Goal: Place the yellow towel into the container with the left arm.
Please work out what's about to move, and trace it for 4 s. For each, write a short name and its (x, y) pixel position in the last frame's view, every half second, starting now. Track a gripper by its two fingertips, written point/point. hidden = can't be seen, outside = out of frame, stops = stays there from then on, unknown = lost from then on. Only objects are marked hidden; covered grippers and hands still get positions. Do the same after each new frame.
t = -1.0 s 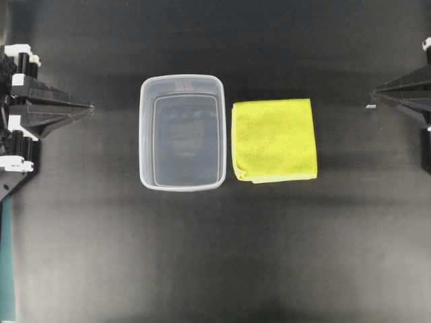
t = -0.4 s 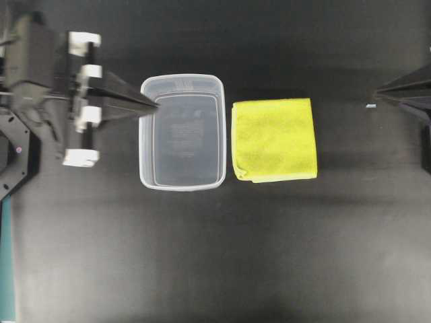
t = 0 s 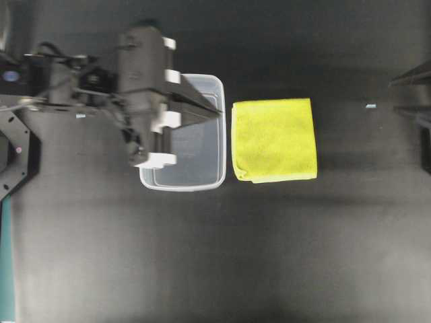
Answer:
yellow towel: (275, 141) (275, 141) (275, 141) (275, 141) (250, 135) (219, 127) (191, 122) (187, 127) (185, 139)
robot's left gripper: (217, 108)/(217, 113) (267, 84)/(270, 136) (289, 111)/(287, 155) (278, 120)/(277, 160) (287, 142)/(287, 149) (261, 108)/(260, 117) (189, 103)/(188, 111) (186, 112)/(186, 120) (185, 91)/(183, 140)
robot's right gripper: (396, 110)/(394, 76) (419, 115)/(415, 57) outside/(430, 47) outside outside stops

